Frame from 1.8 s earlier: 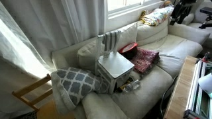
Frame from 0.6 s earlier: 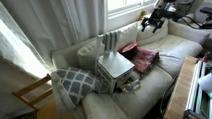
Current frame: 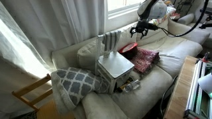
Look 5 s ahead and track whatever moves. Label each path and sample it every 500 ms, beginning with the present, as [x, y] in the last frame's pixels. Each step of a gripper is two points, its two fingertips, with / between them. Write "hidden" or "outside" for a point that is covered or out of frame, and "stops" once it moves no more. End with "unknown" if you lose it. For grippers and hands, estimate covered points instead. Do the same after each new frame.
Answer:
red plastic hat: [128, 49] [128, 49] [128, 49] [128, 49] [128, 49] [128, 50] [127, 44] [125, 35] [122, 30] [120, 31] [118, 34]
black hat: [129, 53] [129, 53] [129, 53] [129, 53] [129, 53] [129, 53] [130, 46] [127, 36] [125, 31] [123, 31] [120, 32]
gripper: [140, 39]/[131, 38] [138, 43]/[130, 41] [137, 42]/[129, 40] [137, 46]/[130, 44] [136, 50]/[130, 48] [132, 50]/[131, 50] [131, 43]/[130, 43] [128, 34]/[128, 34] [126, 28]/[125, 28] [119, 29]/[118, 29] [120, 35]/[119, 35]

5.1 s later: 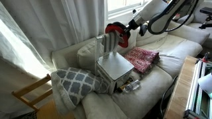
red plastic hat: [117, 35] [121, 39] [126, 42] [128, 48] [128, 51] stops
black hat: [120, 33] [123, 38] [127, 43] [128, 50] [128, 53] stops
gripper: [121, 36]/[120, 36] [121, 38]/[120, 41] [124, 34]/[122, 38] [128, 21]/[124, 24] [143, 18]/[136, 21] [147, 35]/[140, 37] [140, 44]/[133, 45] [140, 47]/[133, 47] [138, 51]/[131, 49] [137, 54]/[131, 52] [134, 54]/[132, 53]

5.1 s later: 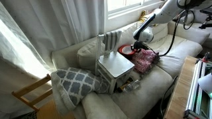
red plastic hat: [128, 51] [126, 47] [124, 38] [121, 31] [121, 32] [120, 34] [119, 36] [119, 38] stops
black hat: [128, 53] [128, 50] [126, 39] [123, 32] [123, 31] [121, 32] [121, 34] [121, 36] stops
gripper: [134, 53]/[132, 53] [131, 46]/[131, 45] [127, 36]/[126, 36] [124, 29]/[123, 29] [123, 30]/[123, 30] [122, 33]/[122, 34] [123, 36]/[123, 37] [124, 39]/[123, 43] [124, 39]/[123, 44] [123, 37]/[122, 42] [125, 29]/[123, 35]

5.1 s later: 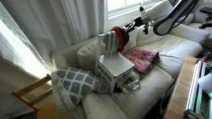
gripper: [125, 27]/[123, 33] [125, 23]/[121, 27] [124, 26]/[120, 28] [123, 27]/[120, 29] [124, 27]/[120, 30] [121, 29]/[119, 30] [120, 29]/[120, 29] [121, 27]/[121, 27] [122, 26]/[121, 26] [124, 26]/[124, 26] [122, 27]/[122, 27]

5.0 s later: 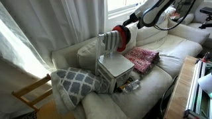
red plastic hat: [121, 38] [119, 38] [123, 35] [121, 38] [120, 39] [120, 39] [118, 36] [117, 34] [117, 35] [117, 37] [118, 38]
black hat: [124, 36] [123, 35] [127, 32] [125, 36] [124, 37] [124, 36] [122, 32] [121, 30] [120, 29] [122, 29] [126, 28]
gripper: [122, 27]/[122, 27] [121, 25]/[121, 25] [127, 21]/[127, 21] [122, 28]/[122, 28] [122, 26]/[122, 26] [121, 29]/[121, 29] [120, 22]/[120, 22] [121, 20]/[121, 20] [121, 19]/[121, 20] [126, 18]/[125, 18] [129, 17]/[129, 17]

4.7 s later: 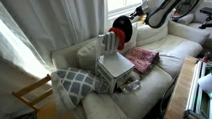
black hat: [123, 29] [128, 28] [134, 30] [139, 36] [137, 43] [133, 50] [131, 53] [129, 55] [128, 59] [127, 62] [140, 78]
gripper: [127, 17]/[127, 18] [132, 16]/[131, 17] [138, 18]/[138, 18] [142, 25]/[142, 25] [139, 37]/[139, 37] [133, 39]/[133, 40] [126, 46]/[126, 47] [123, 55]/[123, 55] [120, 61]/[120, 61] [118, 63]/[118, 64] [119, 64]/[117, 66]

